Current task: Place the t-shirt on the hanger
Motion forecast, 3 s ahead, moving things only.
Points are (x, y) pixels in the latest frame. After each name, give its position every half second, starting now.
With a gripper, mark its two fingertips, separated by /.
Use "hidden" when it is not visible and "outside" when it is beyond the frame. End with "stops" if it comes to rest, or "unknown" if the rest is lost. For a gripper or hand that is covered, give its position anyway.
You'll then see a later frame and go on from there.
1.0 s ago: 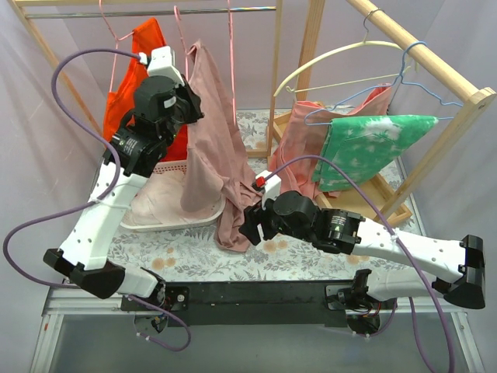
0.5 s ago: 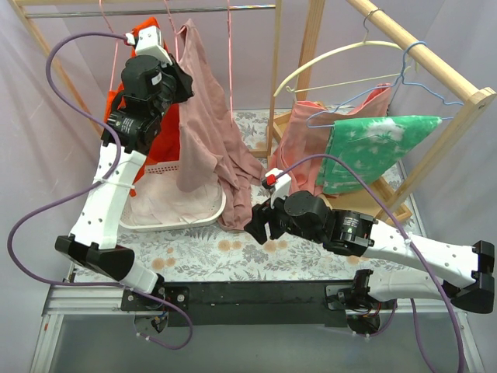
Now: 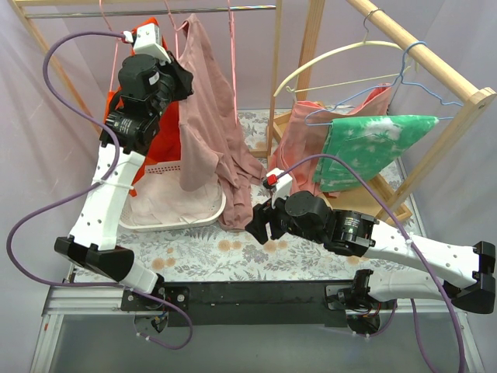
robot's left gripper: (188, 74)/(190, 73) (181, 71)/(184, 71) (181, 74)/(184, 73) (175, 86)/(199, 75) (156, 119)/(184, 106) (234, 201)/(263, 203) (233, 236)/(262, 234)
robot's right gripper: (245, 226)/(261, 214) (246, 227)/(261, 215) (248, 228)/(263, 217) (250, 229)/(265, 218) (251, 230)/(270, 218) (267, 237)/(288, 229) (275, 243)/(297, 238)

